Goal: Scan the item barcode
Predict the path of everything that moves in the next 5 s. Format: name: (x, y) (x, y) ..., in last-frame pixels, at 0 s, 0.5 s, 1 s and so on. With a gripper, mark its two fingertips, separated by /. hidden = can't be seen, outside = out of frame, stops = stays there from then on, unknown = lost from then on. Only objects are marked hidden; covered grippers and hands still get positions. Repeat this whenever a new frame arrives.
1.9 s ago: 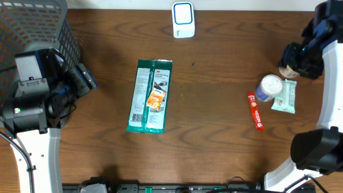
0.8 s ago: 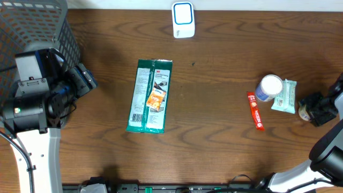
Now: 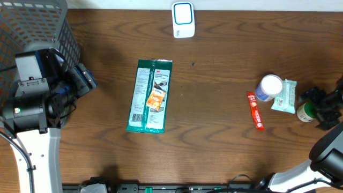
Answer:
small orange tissue pack: (156, 99) (156, 99) (156, 99) (156, 99) (156, 99) (156, 99) (156, 99) (156, 100) (161, 104) (167, 108) (168, 109)
robot's right gripper: (301, 102)/(317, 124) (309, 75)/(330, 96) (245, 61)/(269, 72) (188, 67)/(213, 66) (150, 79)/(176, 73) (148, 90)/(155, 87) (158, 79)/(158, 79) (147, 81)/(147, 81) (148, 95)/(148, 95) (164, 93)/(164, 93) (157, 99)/(158, 98)

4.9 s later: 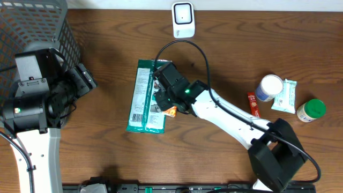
small orange tissue pack: (168, 109) hidden hidden (183, 102) (183, 102) (183, 101) (183, 100) (183, 100) (183, 100) (182, 100) (187, 95)
robot's right gripper: (161, 97)/(161, 96) (159, 109)/(160, 109) (175, 113)/(176, 113) (193, 109)/(195, 108) (197, 108)/(198, 108) (196, 101)/(196, 101) (191, 94)/(194, 93) (185, 85)/(200, 83) (183, 94)/(195, 94) (184, 101)/(187, 101) (193, 93)/(193, 93)

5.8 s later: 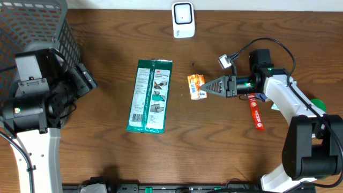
small orange tissue pack: (197, 87) (195, 89) (194, 91) (194, 91) (194, 91) (194, 91) (203, 97) (226, 72) (261, 23) hidden hidden
robot's right gripper: (202, 87)/(202, 87) (202, 90)/(202, 90) (199, 92)/(199, 92) (199, 92)/(199, 92) (199, 92)/(199, 92) (199, 92)/(199, 92) (205, 98)/(205, 98) (232, 74)/(232, 74) (266, 23)/(266, 23) (221, 3)/(221, 3) (188, 6)/(188, 6)

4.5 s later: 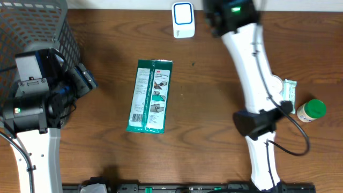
small orange tissue pack: hidden hidden (182, 8) hidden hidden (204, 8) (233, 45) hidden hidden hidden (267, 117)
robot's right gripper: (221, 3)/(221, 3) (188, 6)/(188, 6) (187, 13)/(187, 13) (189, 16)/(189, 16) (191, 19)/(191, 19) (215, 18)/(215, 18) (245, 44)/(245, 44) (264, 89)/(264, 89) (265, 100)/(265, 100) (263, 107)/(281, 104) (260, 109)/(280, 105)

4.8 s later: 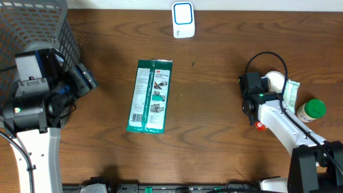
robot's left gripper: (69, 88)/(91, 75) (69, 88)/(91, 75) (69, 88)/(91, 75) (69, 88)/(91, 75) (69, 88)/(91, 75) (69, 88)/(91, 75) (69, 88)/(91, 75) (61, 66)/(83, 53) (89, 77)/(100, 71) (117, 85)/(118, 85) (124, 96)/(124, 96)
robot's right gripper: (262, 108)/(281, 104) (233, 80)/(252, 78) (182, 90)/(201, 87) (160, 108)/(178, 102) (160, 108)/(179, 103) (160, 108)/(179, 103) (160, 108)/(178, 103) (167, 100)/(185, 100) stops

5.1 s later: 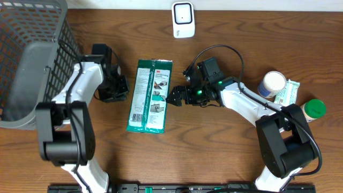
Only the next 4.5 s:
robot's left gripper: (124, 98)/(125, 98) (130, 99)/(131, 99) (131, 100)/(132, 100) (131, 100)/(132, 100) (131, 100)/(132, 100) (132, 104)/(133, 104) (137, 104)/(138, 104) stops
robot's right gripper: (167, 100)/(184, 101) (167, 100)/(184, 101) (166, 100)/(184, 101) (154, 104)/(172, 105) (152, 103)/(168, 104) (151, 102)/(166, 103) (149, 99)/(164, 99) (150, 106)/(162, 105) (150, 103)/(157, 103) (149, 110)/(154, 110)

